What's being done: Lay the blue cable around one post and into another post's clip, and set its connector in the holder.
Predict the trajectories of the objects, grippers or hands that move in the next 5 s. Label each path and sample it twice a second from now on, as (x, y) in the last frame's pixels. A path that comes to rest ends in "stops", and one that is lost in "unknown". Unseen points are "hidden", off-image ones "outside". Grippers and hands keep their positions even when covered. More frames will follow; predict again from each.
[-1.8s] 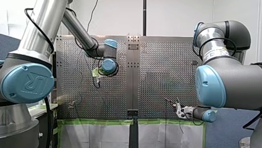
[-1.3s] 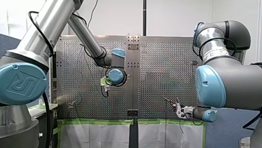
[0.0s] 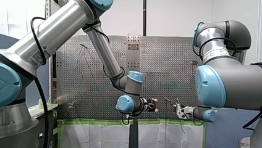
robot's left gripper: (155, 106) (154, 100) (160, 108) (161, 114) (158, 117) (157, 118) (158, 109) (158, 109) (157, 108) (159, 106) (161, 104)
robot's right gripper: (177, 109) (178, 109) (179, 109) (181, 108) (182, 109) (182, 109) (182, 109) (182, 109) (184, 109) (186, 107) (187, 105)

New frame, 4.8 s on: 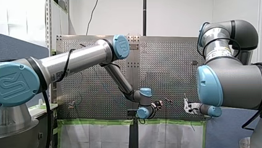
blue cable with connector: (106, 94) (107, 92) (108, 91) (108, 91) (108, 91) (109, 90) stops
robot's left gripper: (161, 105) (161, 103) (159, 103) (159, 104) (158, 104) (156, 102) (156, 102) (154, 101) (155, 102) (158, 102) (155, 105)
robot's right gripper: (186, 106) (187, 104) (189, 103) (189, 102) (189, 102) (190, 102) (190, 99) (191, 97) stops

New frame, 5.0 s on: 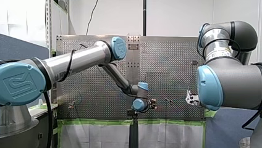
robot's left gripper: (155, 105) (155, 108) (158, 109) (160, 103) (160, 103) (159, 103) (159, 103) (156, 98) (151, 89) (149, 80) (148, 73)

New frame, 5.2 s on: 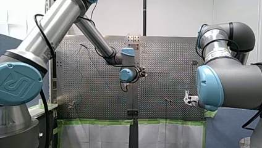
robot's left gripper: (144, 72) (133, 69) (121, 68) (112, 65) (102, 63) (95, 67) (87, 63) (79, 59) (78, 59) (79, 55) (79, 56)

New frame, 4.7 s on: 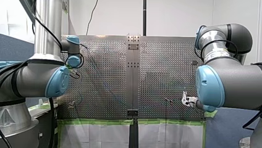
blue cable with connector: (110, 89) (110, 89) (110, 89) (110, 89) (111, 88) (113, 86) (114, 83) (117, 80) (120, 76) (122, 74) (123, 74)
robot's right gripper: (185, 98) (184, 98) (184, 98) (184, 98) (187, 95) (191, 91) (193, 89) (193, 75) (192, 63) (198, 62) (199, 62)

